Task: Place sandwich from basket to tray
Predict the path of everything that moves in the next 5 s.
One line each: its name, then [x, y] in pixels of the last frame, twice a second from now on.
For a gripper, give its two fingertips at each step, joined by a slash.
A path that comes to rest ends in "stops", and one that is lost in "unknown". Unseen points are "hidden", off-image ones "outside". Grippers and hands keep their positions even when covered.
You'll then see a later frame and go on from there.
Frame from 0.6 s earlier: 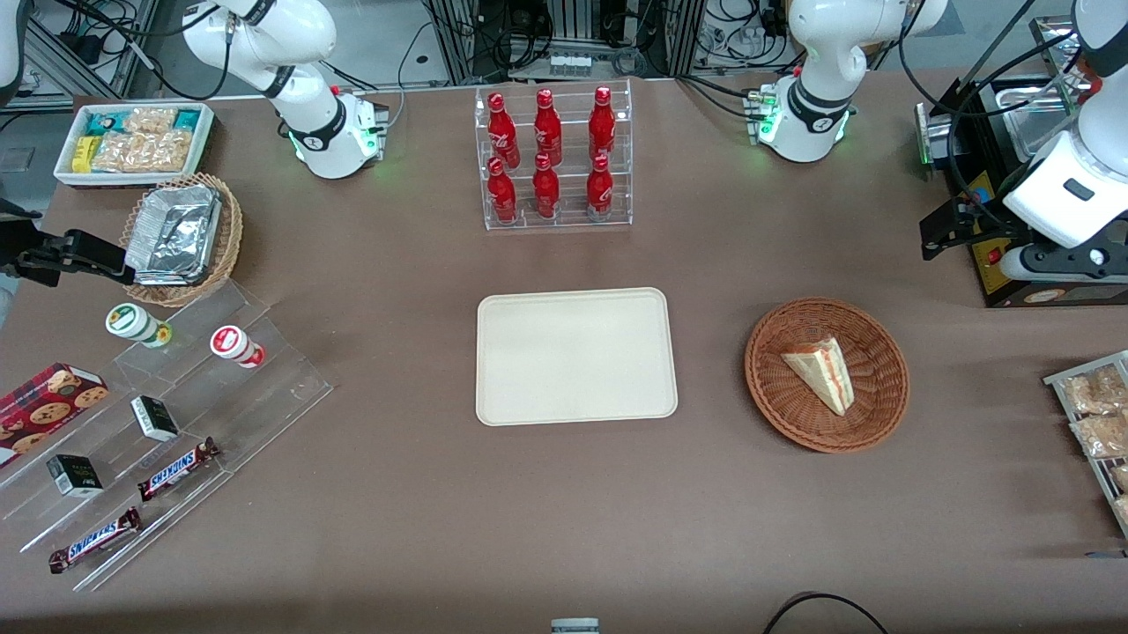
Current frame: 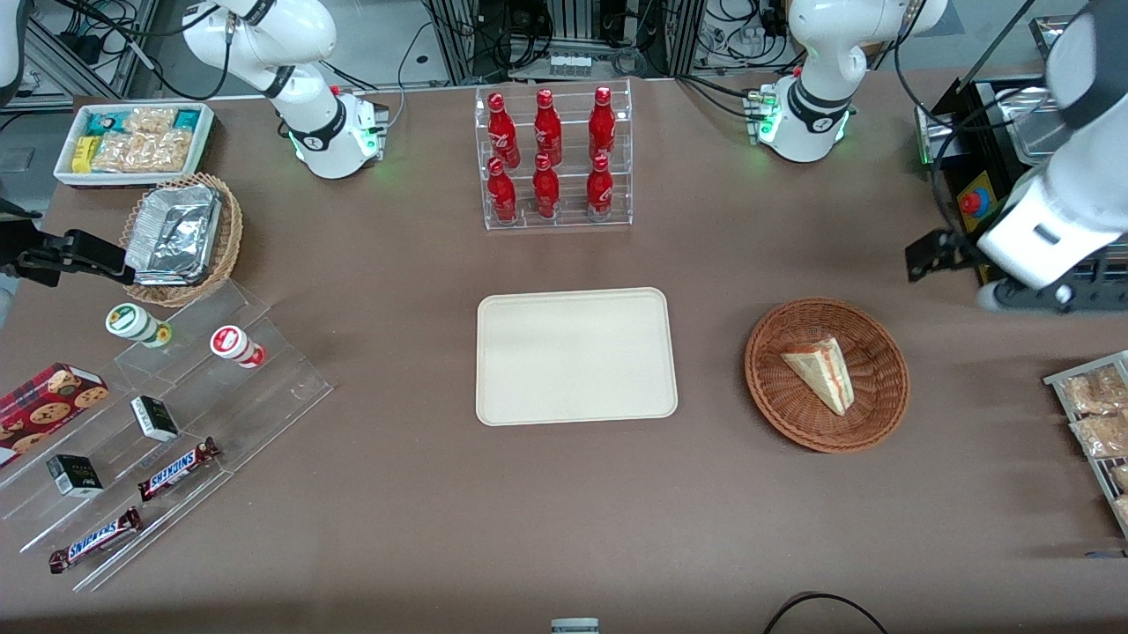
triangular sandwich: [821, 373] [821, 373] [821, 373] [821, 374] [821, 375] [818, 377] [784, 339] [734, 314] [613, 345] [580, 366] [578, 364]
gripper: [912, 277]/[985, 278] [853, 347]/[906, 326] [823, 355]/[863, 329] [814, 360]/[854, 335] [804, 370]/[842, 346] [809, 371]/[829, 358] [840, 325]/[850, 319] [716, 275]/[727, 273] [600, 311]/[610, 311] [574, 342]/[583, 342] [574, 347]/[582, 347]

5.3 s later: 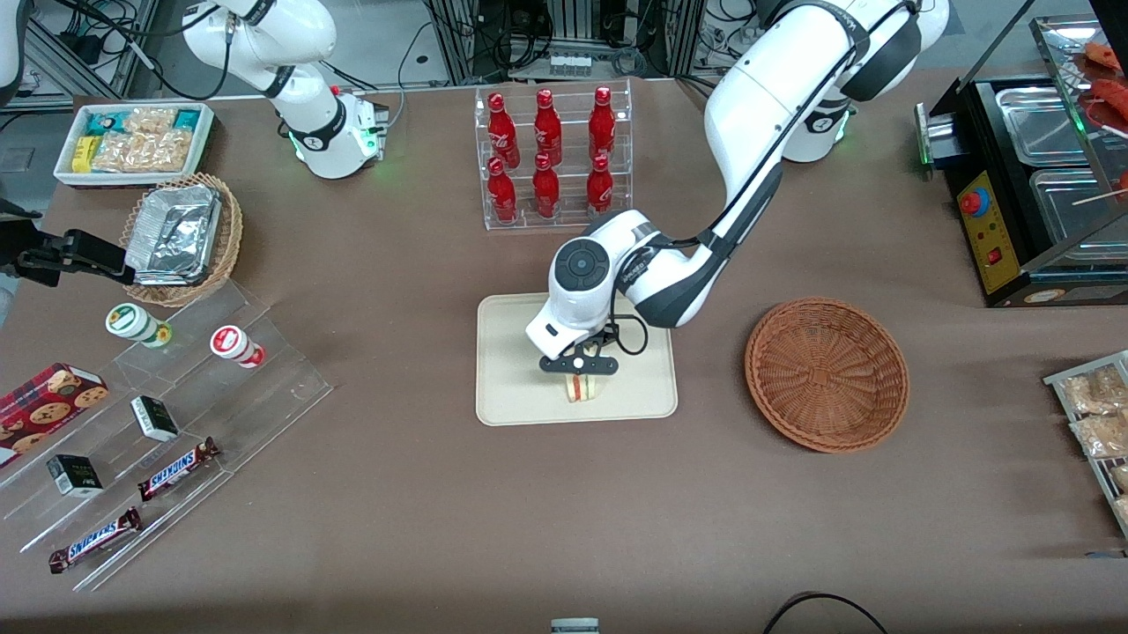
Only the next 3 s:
gripper: [572, 347]/[586, 347] [559, 339]/[607, 339] [665, 315]/[727, 302] [791, 284]/[861, 275] [868, 245]/[942, 244] [947, 245]/[1021, 247] [967, 248]/[1046, 250]

